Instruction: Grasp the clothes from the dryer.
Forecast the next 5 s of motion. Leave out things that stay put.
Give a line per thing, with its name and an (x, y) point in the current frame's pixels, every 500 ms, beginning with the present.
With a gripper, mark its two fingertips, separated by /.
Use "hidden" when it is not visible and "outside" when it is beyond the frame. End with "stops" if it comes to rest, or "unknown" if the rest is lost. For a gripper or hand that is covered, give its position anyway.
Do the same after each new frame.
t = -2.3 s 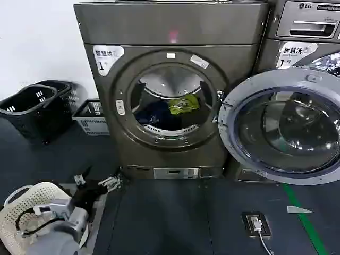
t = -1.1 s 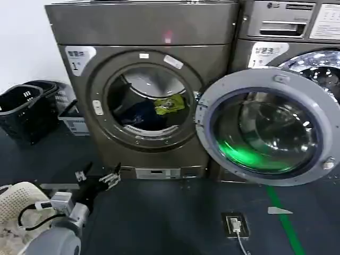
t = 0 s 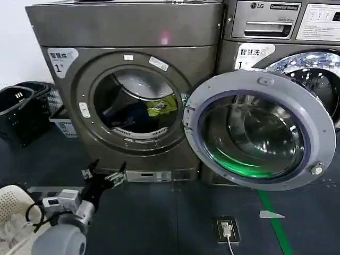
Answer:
dark blue garment: (131, 117) (130, 123) (129, 130) (128, 137) (127, 142) stops
black two-finger gripper: (99, 159)/(125, 161) (100, 158)/(127, 161) (100, 158)/(127, 161) (101, 157)/(128, 160) (101, 156)/(129, 159) (114, 138)/(138, 140) (127, 121)/(148, 124) (138, 110)/(157, 113) (140, 112)/(159, 118) (140, 125)/(158, 132) (140, 137)/(156, 146)

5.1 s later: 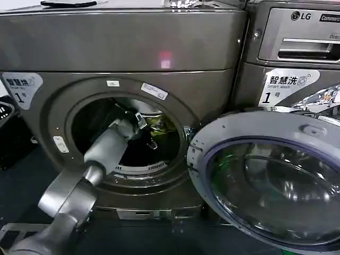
dark blue garment: (127, 142) (127, 142) (127, 142) (127, 142) (127, 142) (127, 142) (126, 144) (128, 145) (135, 146) (146, 145) (151, 139)
black two-finger gripper: (140, 139)/(156, 149) (132, 147)/(147, 159) (125, 154)/(139, 165) (119, 155)/(133, 165) (118, 155)/(129, 164) (120, 159)/(126, 163) (122, 160)/(125, 163) (125, 159)/(129, 162) (137, 153)/(140, 156) (151, 137)/(155, 139) (149, 119)/(152, 120)

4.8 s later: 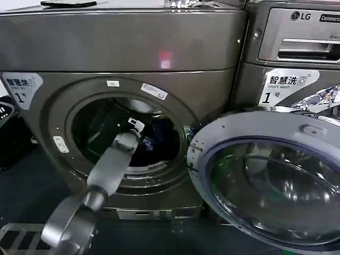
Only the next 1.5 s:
dark blue garment: (152, 141) (150, 134) (143, 134) (142, 135)
black two-finger gripper: (153, 125)/(157, 127) (142, 109)/(146, 110) (132, 114)/(135, 115) (130, 116)/(134, 117)

